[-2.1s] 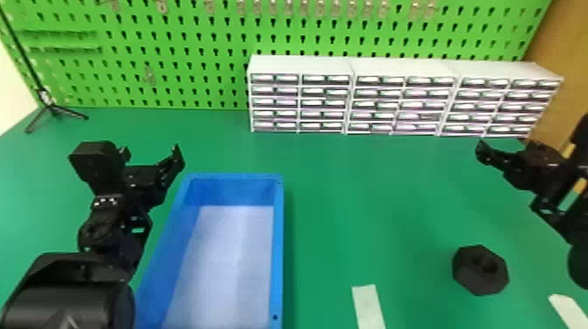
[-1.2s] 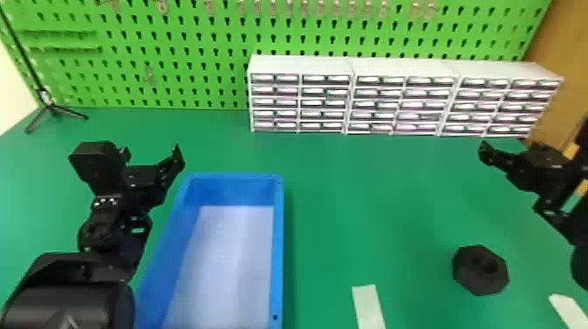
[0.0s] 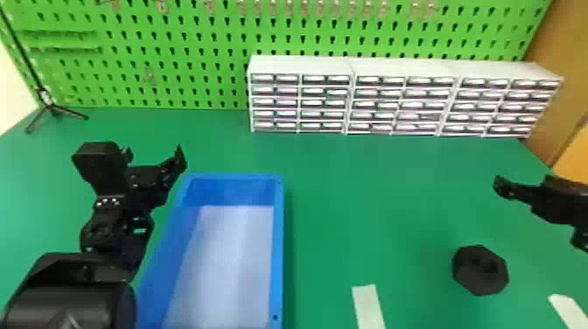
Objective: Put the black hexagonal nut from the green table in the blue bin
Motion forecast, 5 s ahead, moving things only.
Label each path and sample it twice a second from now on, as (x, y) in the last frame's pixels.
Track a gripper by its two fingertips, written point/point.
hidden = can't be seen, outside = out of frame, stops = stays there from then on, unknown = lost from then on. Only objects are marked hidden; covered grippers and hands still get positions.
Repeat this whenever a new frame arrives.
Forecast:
robot's right gripper: (494, 179)/(540, 178) (513, 208)/(558, 203) (536, 237)/(577, 224) (544, 273)/(574, 249) (538, 293)/(563, 264) (530, 291)/(554, 262) (526, 289)/(549, 260) (524, 288)/(547, 259) (519, 280)/(543, 250) (508, 265)/(532, 237) (488, 259)/(512, 232)

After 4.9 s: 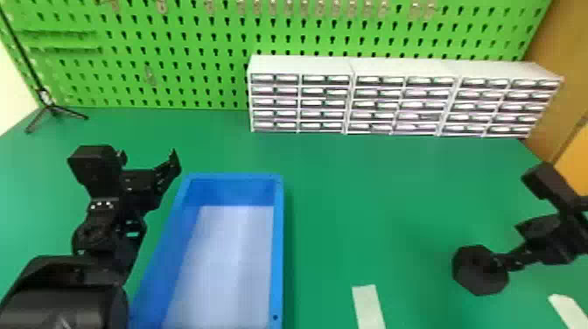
black hexagonal nut: (481, 270) (481, 270) (481, 270) (481, 270) (482, 266) (477, 258) (462, 245) (448, 233) (423, 220) (386, 205) (346, 183)
robot's right gripper: (491, 259)/(515, 232) (484, 263)/(508, 237) (480, 263)/(505, 238) (475, 263)/(500, 239) (474, 261)/(484, 252) (477, 259)/(483, 254) (479, 250)/(483, 246) (458, 230)/(462, 226) (420, 216)/(423, 212) (382, 202)/(384, 199) (341, 179)/(344, 175)

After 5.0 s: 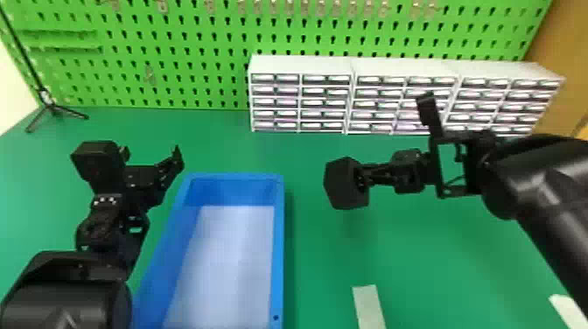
black hexagonal nut: (346, 183) (309, 175) (266, 184) (228, 207) (219, 227) (210, 240) (203, 247) (195, 254) (196, 259) stops
robot's right gripper: (341, 179)/(344, 175) (306, 170)/(309, 166) (260, 172)/(263, 167) (225, 197)/(228, 191) (210, 218)/(212, 210) (217, 223)/(220, 215) (221, 223)/(223, 214) (225, 229)/(233, 198) (229, 226)/(236, 195) (231, 222)/(239, 192) (260, 194)/(271, 170)

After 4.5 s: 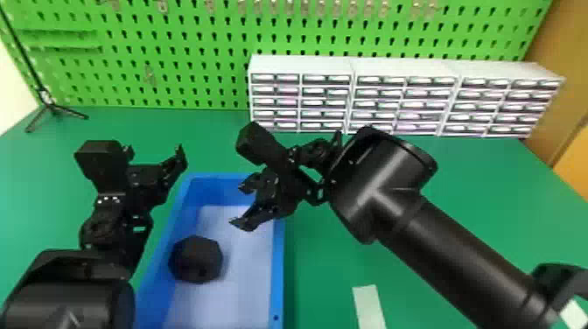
robot's right gripper: (231, 222)/(239, 192) (260, 194)/(271, 170) (304, 160)/(320, 143) (345, 152)/(365, 140) (361, 140)/(385, 135) (372, 144)/(398, 141) (378, 146)/(405, 144) (387, 148)/(416, 147) (389, 149)/(417, 148) stops

